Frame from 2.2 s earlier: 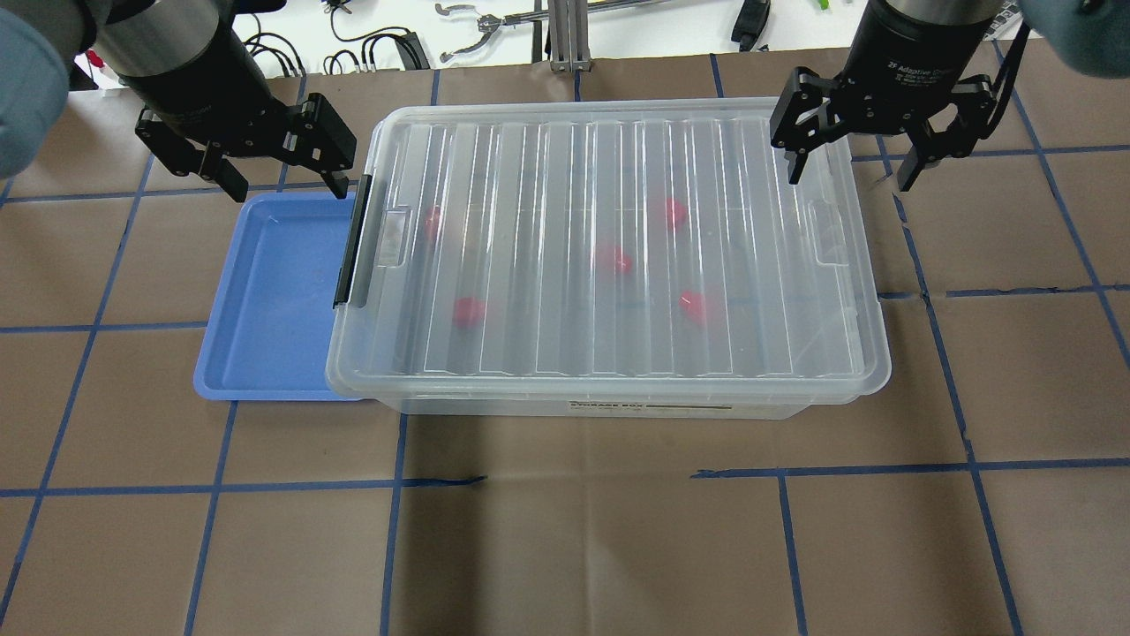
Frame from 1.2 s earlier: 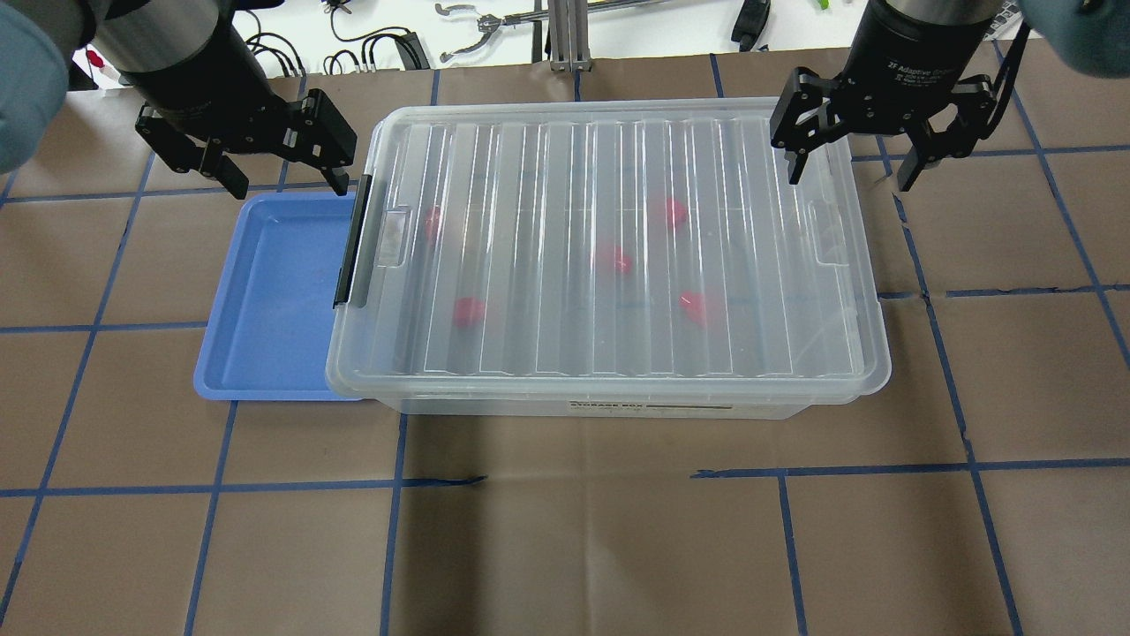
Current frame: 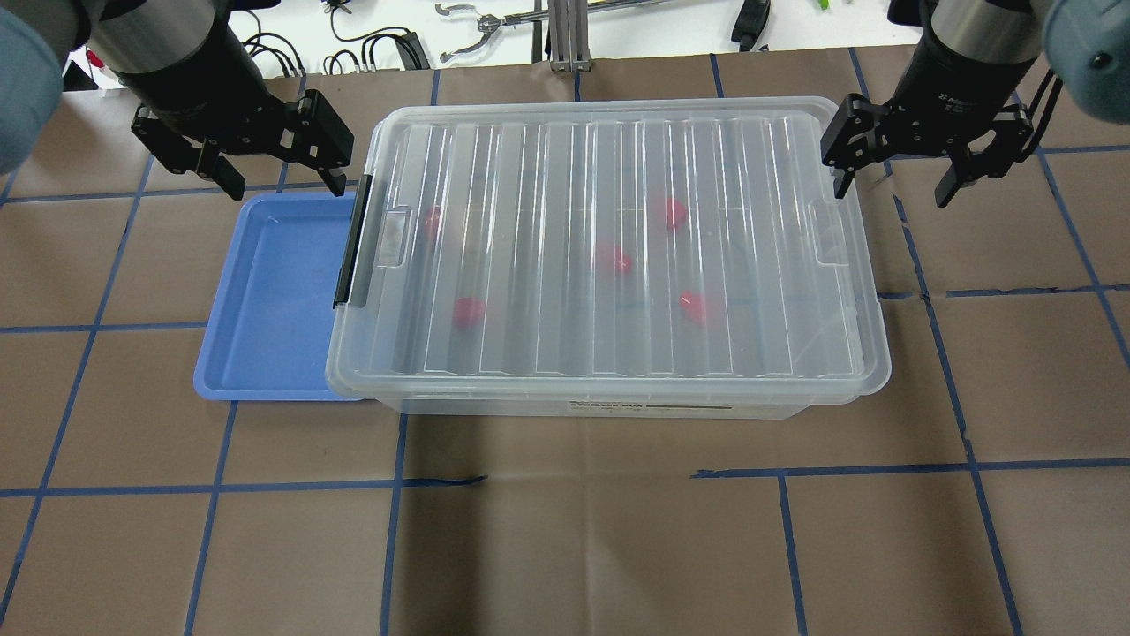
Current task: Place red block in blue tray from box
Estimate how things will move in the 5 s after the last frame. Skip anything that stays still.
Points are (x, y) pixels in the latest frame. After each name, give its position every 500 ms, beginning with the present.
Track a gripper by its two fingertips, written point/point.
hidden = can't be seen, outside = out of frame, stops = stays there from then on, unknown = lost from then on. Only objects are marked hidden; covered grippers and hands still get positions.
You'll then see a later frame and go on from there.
clear plastic box lid: (611, 247) (611, 247) (611, 247) (611, 247) (618, 246) (644, 244) (674, 244) (691, 244) (722, 244) (746, 245) (770, 245)
robot's left gripper: (246, 190)/(339, 186) (246, 193)/(339, 190) (247, 193)/(339, 190) (244, 193)/(337, 189) (244, 193)/(337, 189) (244, 192)/(337, 189) (244, 193)/(337, 189) (245, 193)/(338, 190) (245, 186)/(337, 188) (260, 171)/(335, 202) (299, 186)/(347, 236)
robot's right gripper: (841, 192)/(935, 200) (854, 211)/(940, 217) (845, 239)/(926, 240) (851, 264)/(931, 262) (854, 268)/(934, 264) (883, 260)/(962, 255) (916, 259)/(997, 254) (934, 259)/(1015, 254) (966, 264)/(1048, 258) (998, 268)/(1080, 262) (1023, 266)/(1108, 260)

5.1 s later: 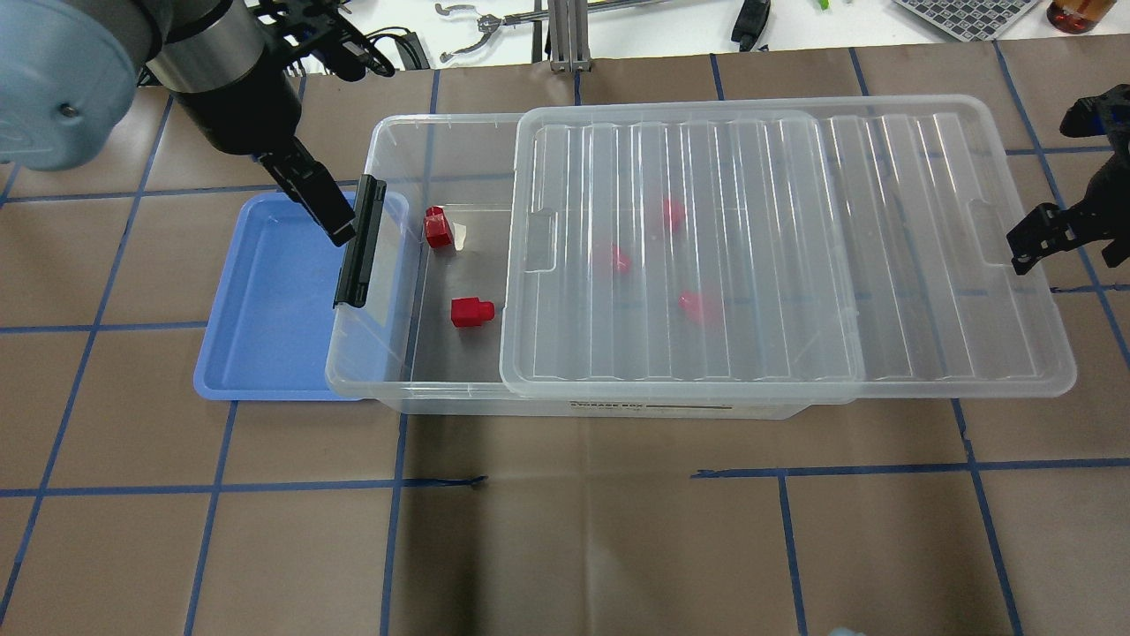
clear plastic box lid: (773, 246) (796, 247) (826, 250) stops
red block: (471, 313) (471, 313) (471, 313) (471, 313) (471, 313) (471, 313) (471, 313) (472, 313) (457, 289) (427, 248) (393, 211)
robot's left gripper: (305, 185)/(350, 237) (350, 169)/(376, 228) (401, 180)/(411, 243) (450, 211)/(452, 272) (460, 252)/(460, 308) (464, 284)/(464, 339) (466, 292)/(466, 345) (469, 294)/(470, 340) (469, 298)/(470, 319) (453, 247)/(454, 269) (375, 204)/(377, 229)
robot's right gripper: (1027, 267)/(1111, 260) (1058, 272)/outside (1083, 276)/outside (1094, 271)/outside (1060, 236)/outside (1008, 186)/(1110, 182) (929, 154)/(1033, 153) (832, 138)/(935, 137) (798, 140)/(898, 140) (788, 143)/(888, 145) (789, 145)/(888, 147)

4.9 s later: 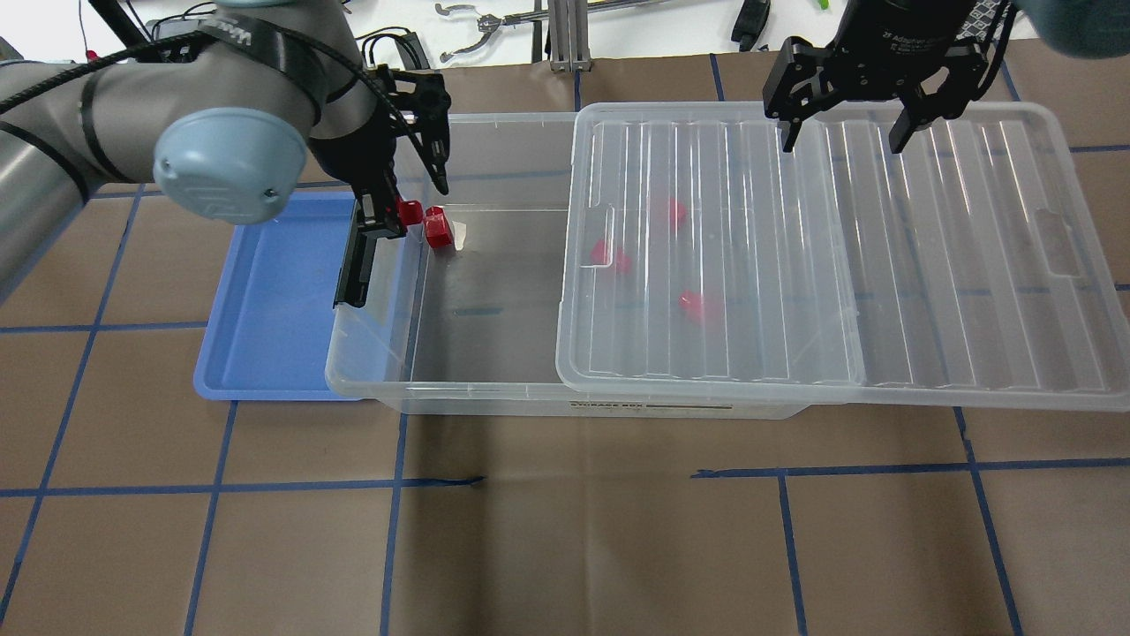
clear plastic box lid: (833, 251) (833, 251) (833, 251) (833, 251) (833, 251) (833, 251) (833, 251) (832, 251) (825, 250) (819, 249) (803, 248)
red block: (403, 214) (333, 217) (255, 229) (272, 253) (292, 277) (301, 288) stops
robot's left gripper: (399, 210)/(400, 234) (287, 197)/(287, 221) (249, 220)/(245, 243) (282, 253)/(276, 274) (296, 274)/(291, 294) (300, 274)/(295, 295) (280, 225)/(269, 278) (249, 187)/(253, 237) (272, 166)/(314, 207) (293, 197)/(366, 219) (283, 215)/(370, 219)
robot's right gripper: (789, 145)/(889, 146) (796, 144)/(894, 146) (864, 135)/(965, 138) (1026, 148)/outside outside outside outside outside outside (1112, 290)/outside (1088, 283)/outside

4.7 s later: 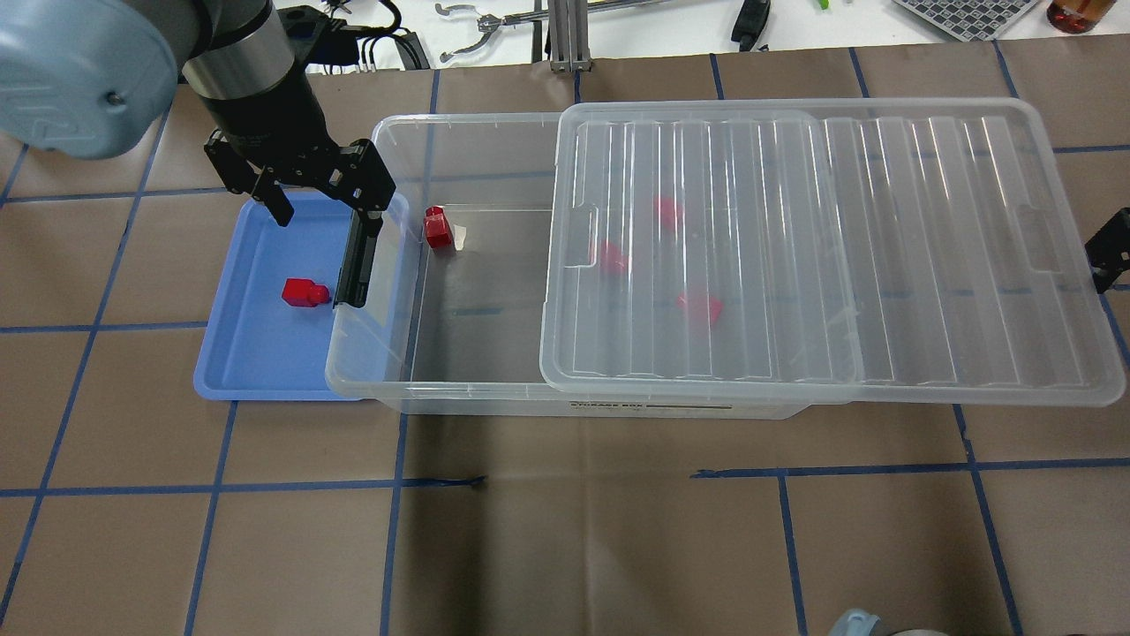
clear plastic box lid: (816, 249) (791, 247) (766, 247) (740, 247) (715, 247) (690, 247) (674, 247) (650, 249) (633, 251) (623, 251) (623, 251)
robot's left gripper: (292, 217)/(373, 228) (274, 203)/(364, 203) (260, 182)/(352, 179) (254, 182)/(347, 179) stops
robot's right gripper: (1102, 287)/outside (1073, 283)/outside (1037, 286)/(1124, 289) (1008, 280)/(1092, 282) (980, 283)/(1062, 284) (956, 282)/(1036, 285) (929, 281)/(1008, 283) (909, 284)/(987, 289) (893, 284)/(971, 288) (890, 280)/(967, 285) (899, 239)/(982, 242)

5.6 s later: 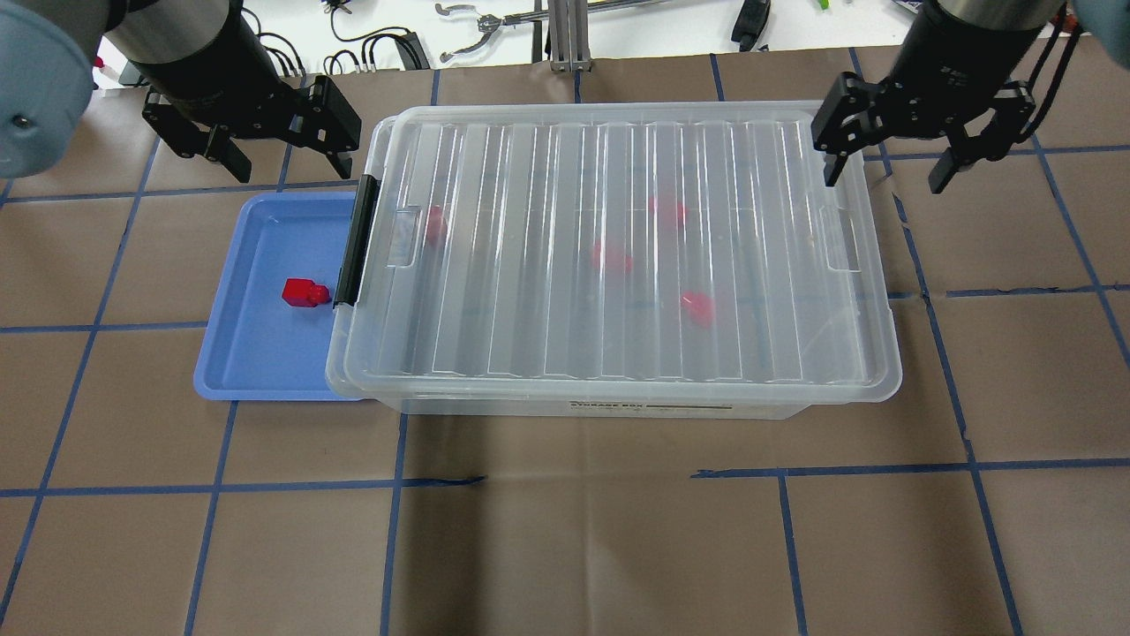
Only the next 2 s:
robot's right gripper: (828, 180)/(925, 187) (772, 183)/(874, 192) (774, 192)/(877, 200) (789, 197)/(893, 204) (792, 197)/(896, 204)

